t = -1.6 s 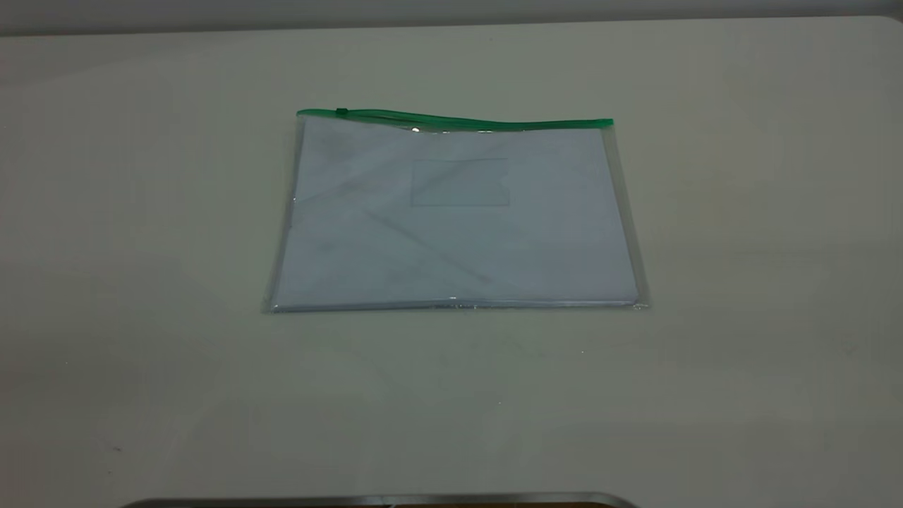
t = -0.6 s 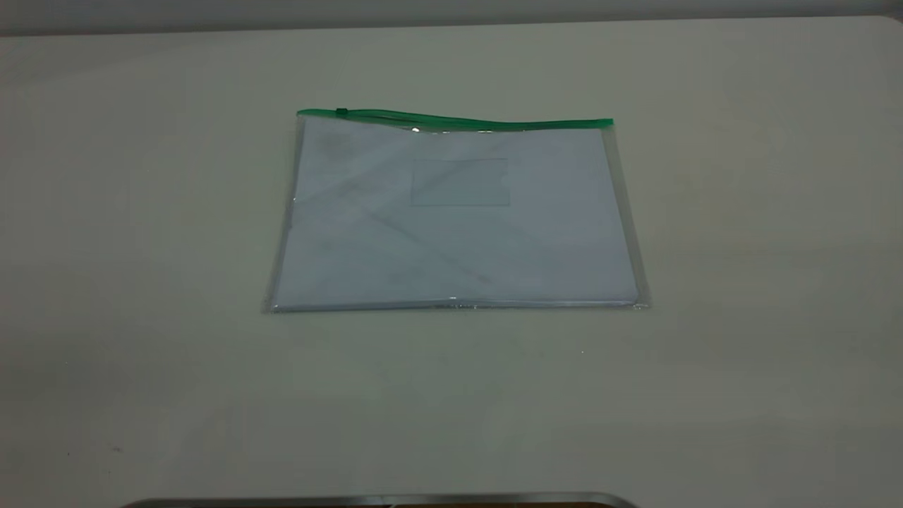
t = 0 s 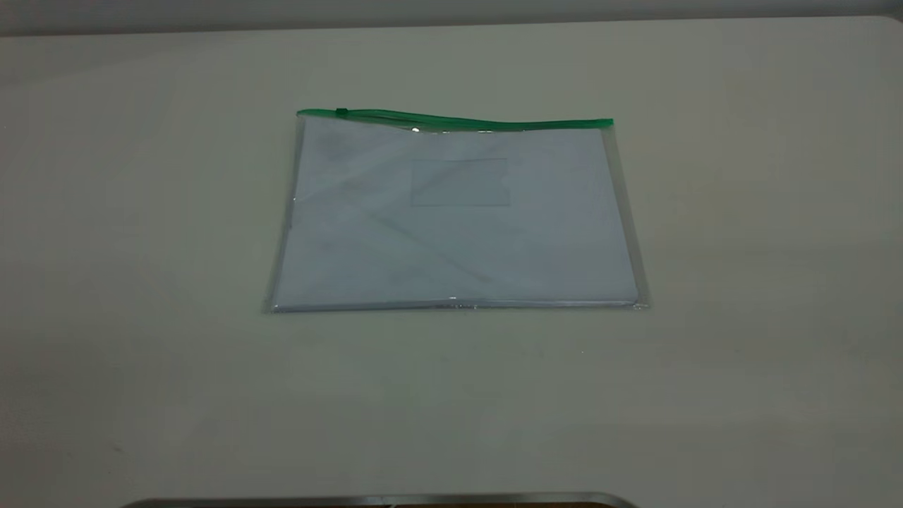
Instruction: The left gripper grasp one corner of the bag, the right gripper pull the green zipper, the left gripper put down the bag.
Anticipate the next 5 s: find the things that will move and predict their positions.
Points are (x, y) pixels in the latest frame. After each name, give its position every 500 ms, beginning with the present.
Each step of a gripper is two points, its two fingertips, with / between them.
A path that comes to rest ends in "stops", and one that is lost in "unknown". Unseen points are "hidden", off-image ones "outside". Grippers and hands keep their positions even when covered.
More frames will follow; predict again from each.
clear document bag with green zipper: (457, 214) (457, 214) (457, 214) (457, 214) (457, 214) (455, 213) (450, 209) (445, 205) (436, 215) (423, 271) (441, 276)
green zipper slider: (341, 111) (341, 111) (341, 111) (341, 111) (341, 111) (344, 105) (349, 92) (354, 78) (363, 68) (369, 95) (391, 101)
robot's left gripper: outside outside outside outside (80, 64)/(142, 61) (238, 114)/(278, 105) (300, 152)/(334, 141) (327, 139)/(333, 138) (336, 111)/(337, 113) (330, 134)/(330, 136) (361, 139)/(360, 142)
robot's right gripper: outside outside outside outside outside outside outside outside (461, 5)/(501, 5) (387, 28)/(421, 29) (366, 88)/(397, 83)

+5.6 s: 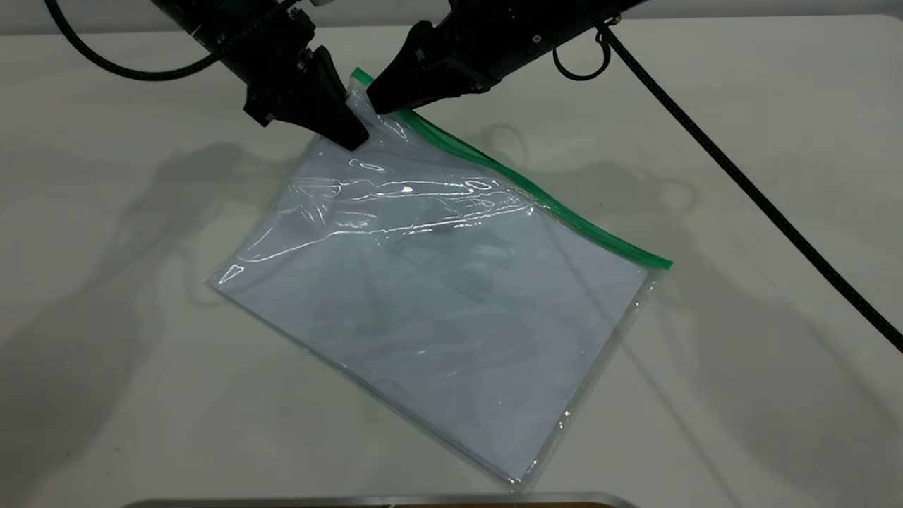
clear document bag with green zipper: (446, 278) (447, 278) (451, 275) (444, 267) (407, 242) (366, 220) (338, 195) (316, 166) (295, 137) (294, 146) (347, 211)
green zipper slider: (397, 104) (398, 104) (405, 102) (407, 92) (405, 75) (401, 69) (422, 95) (462, 144) (502, 193) (516, 207) (560, 250)
robot's left gripper: (363, 138)/(362, 141) (363, 137)/(362, 140) (370, 129)/(370, 132) (368, 129)/(367, 132) (351, 82)/(351, 85) (341, 46)/(341, 49) (330, 32)/(330, 34) outside outside outside (355, 56)/(362, 60)
robot's right gripper: (369, 96)/(394, 93) (375, 98)/(394, 95) (389, 102)/(393, 101) (396, 101)/(398, 101) (402, 83)/(404, 83) (403, 75)/(405, 75) (406, 95)/(408, 94) (456, 157)/(458, 156) (494, 196)/(495, 194) (515, 213)/(519, 209) outside

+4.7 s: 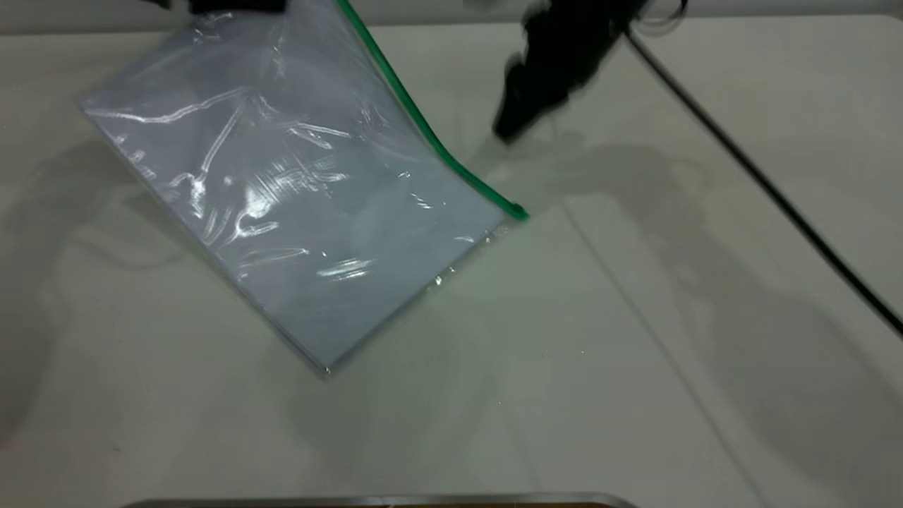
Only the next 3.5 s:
clear document bag with green zipper: (299, 162) (385, 249) (409, 274) stops
green zipper slider: (518, 210) (593, 281) (614, 301) stops
robot's left gripper: (291, 2)/(291, 3) (341, 48)/(356, 51) outside outside outside outside outside outside
robot's right gripper: (498, 130)/(513, 118) outside outside outside outside outside outside outside

